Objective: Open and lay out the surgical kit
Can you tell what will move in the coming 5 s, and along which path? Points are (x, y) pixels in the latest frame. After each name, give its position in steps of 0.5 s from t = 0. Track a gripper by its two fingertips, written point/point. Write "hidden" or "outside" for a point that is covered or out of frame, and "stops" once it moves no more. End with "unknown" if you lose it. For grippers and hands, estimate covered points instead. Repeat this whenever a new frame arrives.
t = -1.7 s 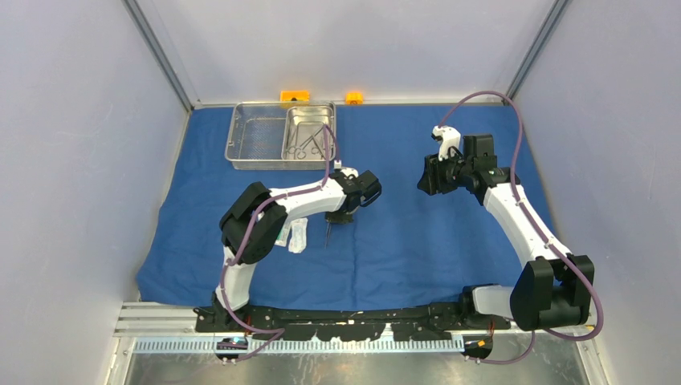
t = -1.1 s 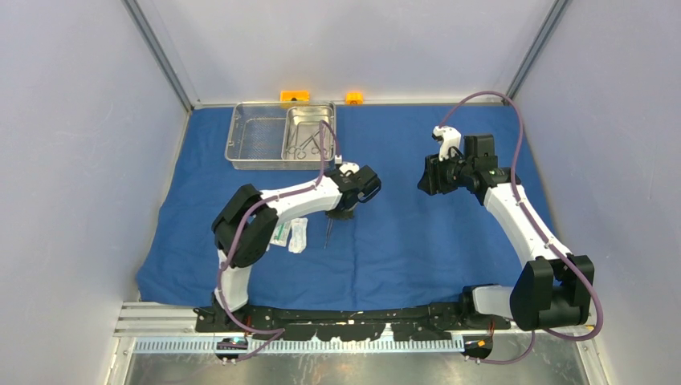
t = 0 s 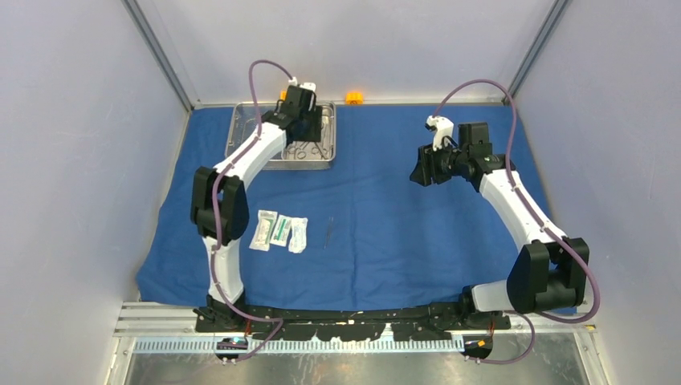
slim metal tweezers: (295, 135) (295, 135) (295, 135) (295, 135) (295, 135) (296, 132) (306, 125) (327, 142) (335, 164) (335, 171) (335, 173)
robot's left gripper: (300, 137)/(316, 137) (302, 128)/(317, 128) (310, 133)/(322, 132) (311, 135)/(320, 133) (313, 134)/(315, 133) (312, 131)/(312, 131) (309, 98)/(310, 98) (334, 123)/(335, 122) (349, 140)/(349, 140) (345, 151)/(345, 151) (342, 150)/(343, 150)
robot's right gripper: (411, 178)/(422, 173) (409, 180)/(419, 176) (409, 183)/(419, 178) (409, 183)/(419, 178) (409, 183)/(420, 178) (409, 183)/(420, 179) (405, 172)/(415, 167) (367, 161)/(374, 157) (344, 159)/(352, 160) (344, 162)/(352, 163) (338, 162)/(344, 163)

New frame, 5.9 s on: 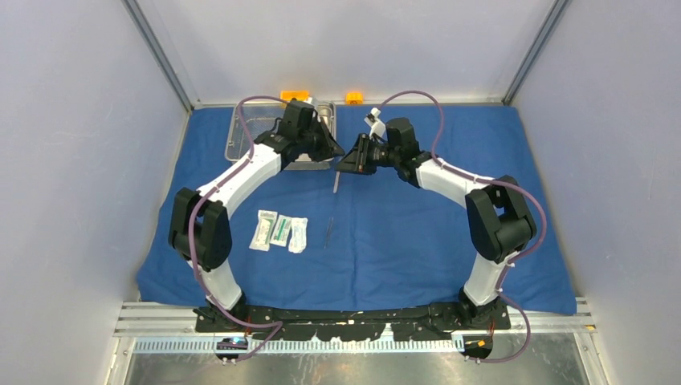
slim metal tweezers: (337, 174) (339, 174) (352, 162) (356, 156) (355, 158) (353, 166) (345, 201) (343, 213) (341, 225) stops
robot's left gripper: (343, 153)/(343, 153) (335, 151)/(346, 147) (333, 146)/(347, 143) (360, 169)/(363, 172) (361, 168)/(363, 169) (356, 169)/(356, 169) (344, 212)/(344, 212) (338, 231)/(339, 231) (339, 238)/(340, 238) stops
robot's right gripper: (335, 169)/(337, 169) (339, 169)/(339, 169) (355, 157)/(355, 157) (353, 154)/(353, 154) (353, 155)/(353, 155) (356, 155)/(359, 156) (402, 155)/(413, 152) (414, 174)/(428, 170) (416, 177)/(429, 174) stops

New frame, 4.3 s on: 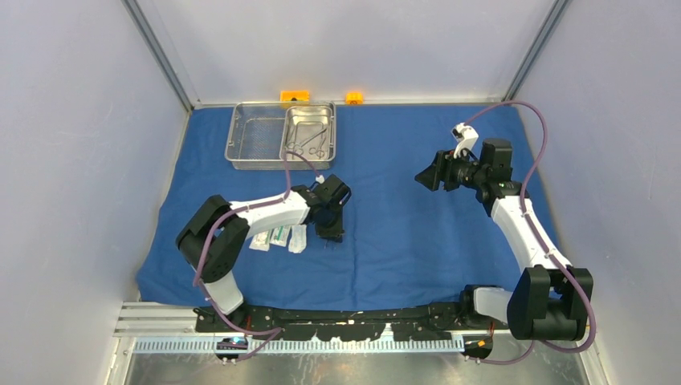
robot's left gripper: (338, 239)/(341, 239) (338, 240)/(341, 240) (336, 240)/(343, 240) (337, 218)/(346, 218) (307, 149)/(326, 149) (305, 130)/(321, 132) (293, 139)/(309, 142) (293, 146)/(308, 149) (299, 147)/(307, 149) (303, 143)/(307, 144) (294, 124)/(305, 128)

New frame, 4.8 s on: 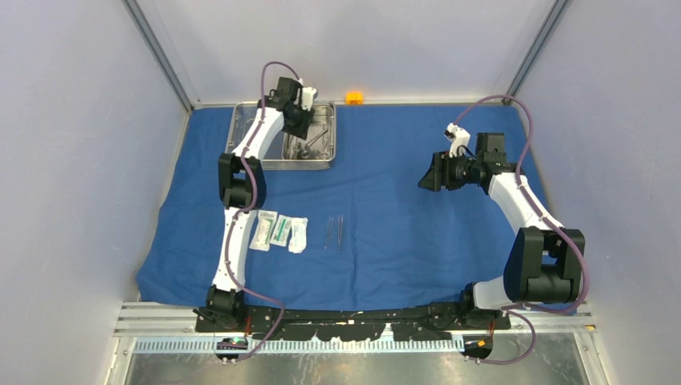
robot's left gripper: (298, 135)/(306, 138) (293, 123)/(305, 128) (294, 128)/(306, 133) (294, 129)/(311, 134) (295, 131)/(312, 134) (288, 120)/(306, 130) (287, 118)/(299, 127) (291, 126)/(297, 133) (290, 129)/(294, 134) stops

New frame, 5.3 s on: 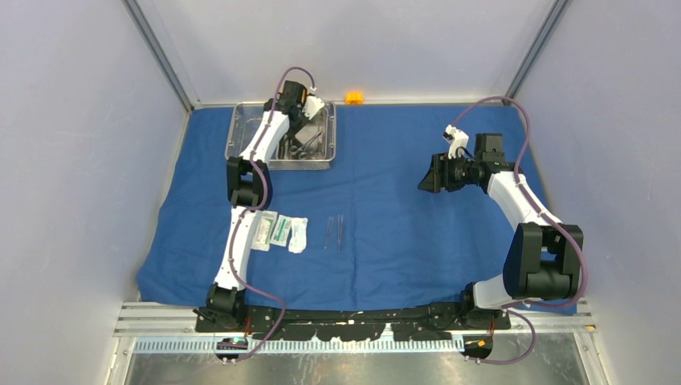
robot's left gripper: (290, 134)/(290, 134) (294, 134)/(295, 134) (306, 135)/(306, 136) (297, 129)/(300, 132) (291, 127)/(294, 131) (290, 130)/(293, 133) (289, 132)/(292, 134) (290, 133)/(291, 135) (291, 133)/(291, 134) (294, 131)/(294, 131) (294, 129)/(296, 130)

